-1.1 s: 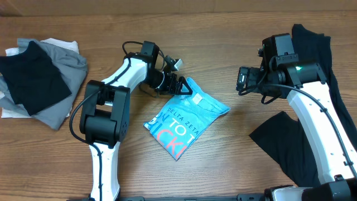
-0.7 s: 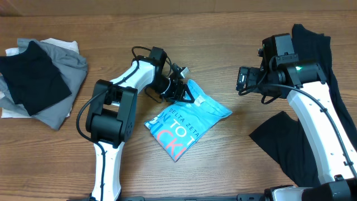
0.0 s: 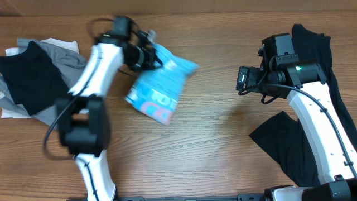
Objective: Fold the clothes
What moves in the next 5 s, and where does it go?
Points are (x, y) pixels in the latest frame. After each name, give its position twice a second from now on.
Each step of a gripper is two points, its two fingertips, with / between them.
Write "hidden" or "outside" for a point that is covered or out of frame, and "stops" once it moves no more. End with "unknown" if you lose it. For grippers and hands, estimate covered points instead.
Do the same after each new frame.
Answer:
folded blue printed T-shirt: (161, 84) (93, 62) (42, 71) (35, 75) stops
robot's left gripper: (162, 67)/(163, 67) (83, 39)/(83, 38) (28, 52)/(29, 51) (2, 69)/(18, 54) outside (89, 69)/(120, 64) (81, 87)/(115, 82) (79, 124)/(114, 120) (83, 138)/(116, 134) stops
robot's right gripper: (239, 82)/(268, 87) (240, 82)/(269, 87) (240, 82)/(269, 87) (240, 81)/(269, 86) (239, 75)/(268, 80) (233, 51)/(261, 56) (247, 72)/(277, 78) (259, 112)/(290, 119) (259, 114)/(289, 120) (266, 116)/(296, 117) (261, 109)/(291, 108)

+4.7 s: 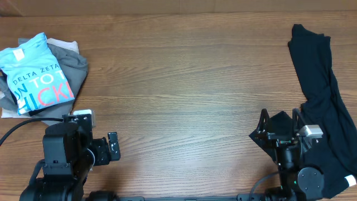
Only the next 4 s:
robot's left gripper: (83, 139)/(116, 134) (83, 139)/(116, 134) (83, 139)/(116, 135) (80, 137)/(114, 133) (91, 119)/(122, 118) (95, 118)/(124, 118) stops
robot's right gripper: (264, 110)/(294, 109) (255, 113)/(284, 113) stops

